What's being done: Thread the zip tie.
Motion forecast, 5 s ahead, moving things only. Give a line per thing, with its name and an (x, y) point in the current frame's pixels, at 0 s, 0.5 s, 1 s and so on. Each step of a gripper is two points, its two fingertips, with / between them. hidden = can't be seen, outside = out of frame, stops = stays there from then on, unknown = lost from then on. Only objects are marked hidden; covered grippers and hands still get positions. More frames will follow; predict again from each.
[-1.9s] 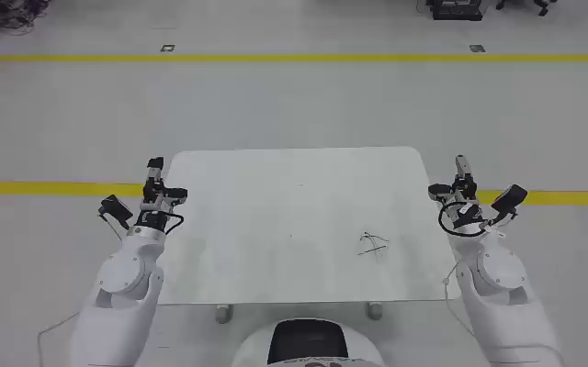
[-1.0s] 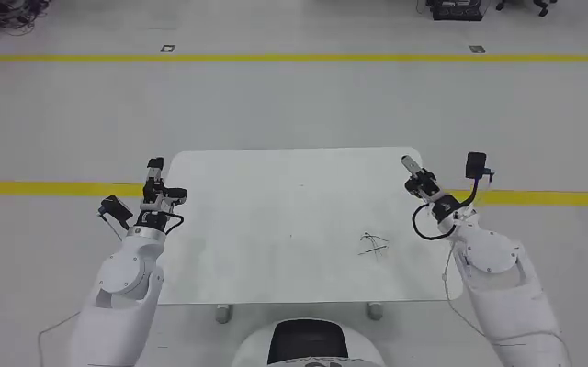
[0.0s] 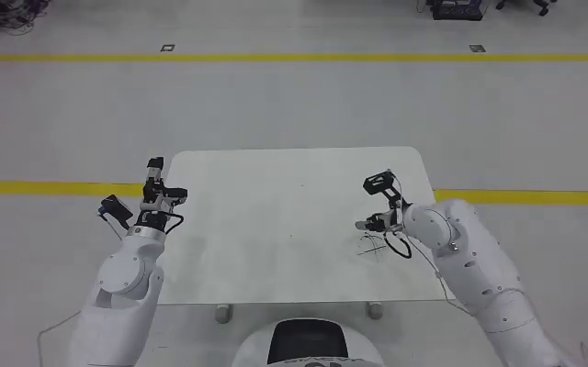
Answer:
robot's right gripper: (353, 226)/(393, 209) (354, 243)/(393, 222) (355, 238)/(398, 223) (352, 243)/(394, 228) (347, 242)/(387, 231) (346, 245)/(386, 234) (349, 245)/(390, 234) (358, 247)/(378, 242) (361, 249)/(375, 245) (366, 248)/(374, 246) (367, 248)/(373, 246)

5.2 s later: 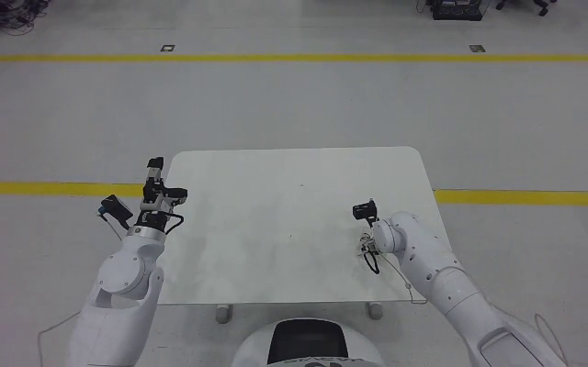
black zip tie: (372, 242) (371, 239) (371, 236) (374, 232) (374, 224) (367, 217) (358, 209) (349, 202) (343, 196) (342, 192) (342, 190)
robot's left gripper: (178, 191)/(156, 159) (178, 191)/(156, 159) (178, 191)/(156, 159) (178, 191)/(156, 159) (178, 191)/(156, 159) (178, 191)/(156, 159) (178, 191)/(156, 159) (178, 191)/(156, 159) (178, 191)/(156, 159) (178, 191)/(156, 159) (220, 191)/(217, 167)
robot's right gripper: (370, 247)/(370, 247) (369, 242)/(369, 242) (369, 235)/(369, 235) (371, 234)/(371, 234) (373, 223)/(374, 223) (367, 218)/(367, 218) (367, 207)/(367, 207) (353, 200)/(353, 201) (339, 191)/(340, 191) stops

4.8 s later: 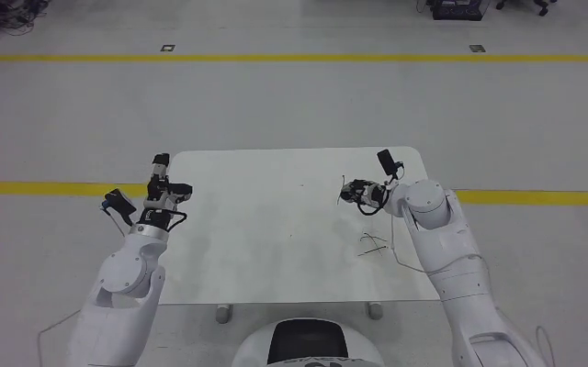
black zip tie: (342, 190) (343, 191) (352, 193) (354, 190) (355, 190) (350, 190) (344, 188) (343, 192) (341, 195) (335, 197) (334, 197)
robot's left gripper: (183, 187)/(162, 156) (242, 203)/(248, 187) (276, 226)/(309, 241) (276, 228)/(314, 258) (268, 220)/(302, 260) (290, 199)/(325, 242) (293, 196)/(319, 244) (308, 194)/(327, 244) (320, 184)/(332, 235) (321, 177)/(328, 226) (329, 177)/(333, 227)
robot's right gripper: (341, 188)/(341, 188) (343, 189)/(343, 189) (348, 191)/(349, 191) (352, 188)/(352, 188) (355, 187)/(355, 187) (345, 188)/(345, 188) (343, 186)/(343, 187) (341, 190)/(341, 191) (340, 192)/(340, 192) (335, 195)/(335, 196) (332, 196)/(332, 196)

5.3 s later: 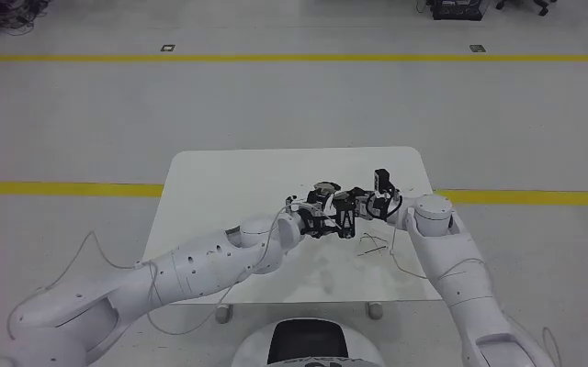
black zip tie: (334, 196) (334, 195) (334, 196) (332, 197) (330, 197) (323, 193) (313, 187) (314, 189) (317, 193) (322, 195) (327, 203)
robot's left gripper: (330, 179)/(333, 229) (331, 186)/(333, 221) (333, 194)/(334, 212) (332, 198)/(333, 207) (332, 202)/(332, 203) (322, 190)/(322, 190) (309, 184)/(310, 185) (315, 186)/(316, 187) (315, 191)/(316, 191) (316, 190)/(316, 190) (315, 196)/(316, 196)
robot's right gripper: (332, 196)/(332, 196) (334, 193)/(334, 194) (333, 195)/(333, 195) (332, 196)/(332, 196) (331, 197)/(331, 198) (337, 184)/(338, 204) (347, 171)/(347, 210) (364, 170)/(354, 208) (372, 174)/(354, 213) (369, 179)/(354, 214) (368, 185)/(353, 215)

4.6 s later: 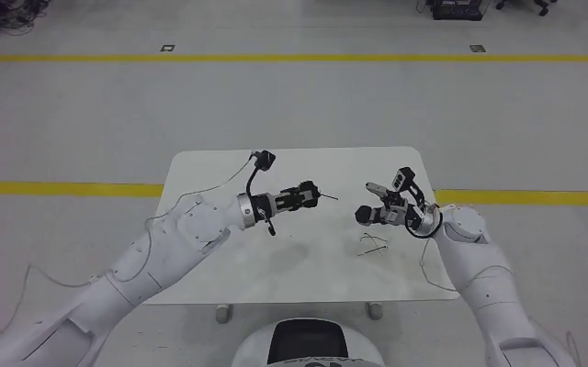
black zip tie: (323, 195) (328, 205) (332, 212) (335, 207) (333, 204) (335, 204) (336, 207) (336, 209) (338, 208) (345, 206) (352, 205)
robot's left gripper: (317, 191)/(318, 191) (319, 201)/(319, 201) (326, 207)/(327, 207) (327, 206)/(327, 206) (323, 200)/(323, 199) (323, 202)/(323, 202) (323, 205)/(323, 204) (323, 206)/(323, 205) (318, 218)/(315, 190) (330, 239)/(331, 203) (331, 239)/(340, 204)
robot's right gripper: (369, 182)/(355, 215) (368, 186)/(352, 215) (367, 195)/(345, 222) (374, 190)/(343, 220) (369, 193)/(342, 219) (352, 203)/(347, 209) (351, 205)/(348, 208) (350, 207)/(349, 208) (352, 206)/(352, 206) (365, 202)/(364, 202) (367, 200)/(366, 201)

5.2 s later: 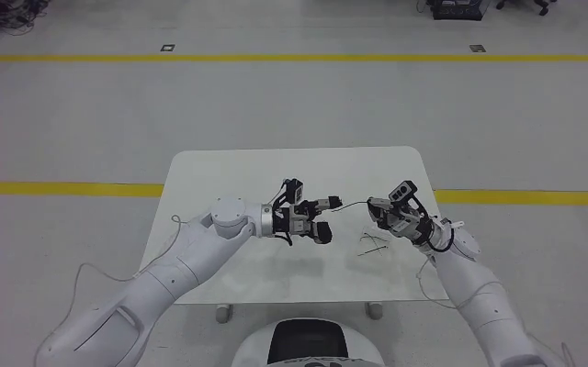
black zip tie: (350, 205) (345, 206) (338, 211) (333, 218) (331, 227) (330, 230) stops
robot's left gripper: (329, 235)/(338, 200) (332, 233)/(342, 197) (336, 237)/(345, 200) (332, 236)/(340, 200) (329, 236)/(337, 203) (333, 237)/(341, 209) (336, 239)/(344, 214) (338, 239)/(345, 220) (340, 237)/(345, 225) stops
robot's right gripper: (368, 200)/(367, 200) (362, 200)/(361, 201) (352, 206)/(351, 206) (346, 214)/(346, 215) (341, 228)/(341, 228) (338, 230)/(338, 231) (338, 233)/(338, 233) (339, 230)/(339, 230) stops

